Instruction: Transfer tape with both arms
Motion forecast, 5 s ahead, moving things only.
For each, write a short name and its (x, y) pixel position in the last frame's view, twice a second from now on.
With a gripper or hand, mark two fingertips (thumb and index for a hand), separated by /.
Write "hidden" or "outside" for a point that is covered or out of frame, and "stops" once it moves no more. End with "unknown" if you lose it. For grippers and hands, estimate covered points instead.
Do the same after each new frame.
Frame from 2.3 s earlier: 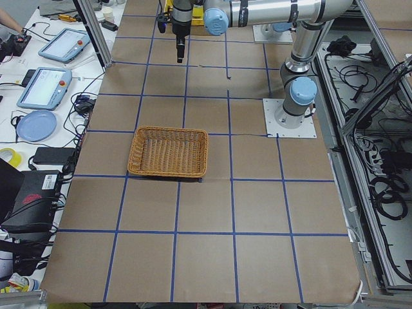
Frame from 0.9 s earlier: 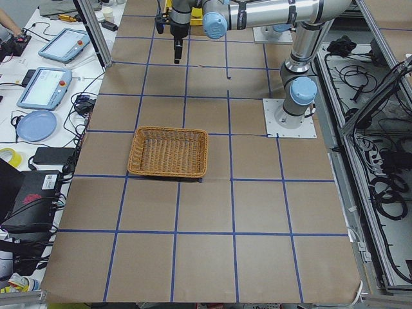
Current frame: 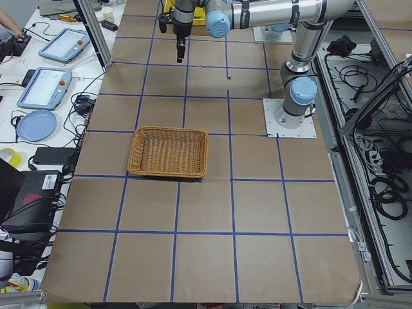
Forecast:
right gripper: (180, 62)/(180, 59) (185, 59)/(185, 55) (190, 56)/(190, 52) (191, 55)/(192, 52) (191, 57)/(191, 53) (193, 57)/(194, 53) (198, 56)/(198, 53) stops

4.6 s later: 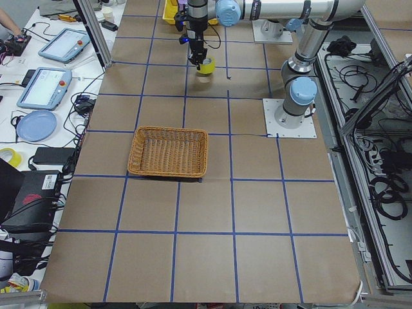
yellow tape roll: (205, 65) (208, 73) (208, 74) (208, 74) (208, 74) (208, 74) (208, 75) (206, 77) (200, 83) (194, 89) (188, 102)
right gripper: (200, 57)/(200, 53) (200, 57)/(200, 53) (201, 58)/(201, 54) (203, 61)/(203, 57) (205, 70)/(205, 66) (206, 79)/(205, 75) (207, 82)/(207, 78) (206, 86)/(206, 83) (200, 92)/(200, 89) (194, 98)/(194, 95) (187, 112)/(187, 108)
left gripper: (198, 69)/(201, 66) (201, 73)/(206, 70) (190, 58)/(194, 55) outside outside outside outside outside outside outside outside

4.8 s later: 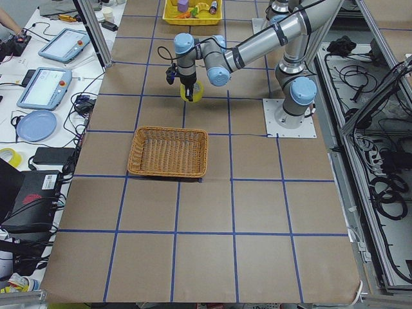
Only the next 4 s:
yellow tape roll: (191, 91) (185, 113) (178, 135) (173, 146) (171, 151) stops
right gripper: (191, 101)/(191, 98) (182, 123)/(183, 120) (174, 145)/(175, 141) (168, 155)/(170, 151) (167, 150)/(169, 146) (173, 117)/(175, 113) (180, 89)/(181, 84) (188, 75)/(189, 70) (196, 60)/(196, 56)
human hand: (24, 32)/(23, 36) (24, 32)/(23, 36) (24, 32)/(23, 36) (24, 32)/(23, 36) (24, 32)/(23, 36) (24, 32)/(23, 36) (23, 32)/(22, 35) (19, 29)/(19, 32) (15, 27)/(16, 29)

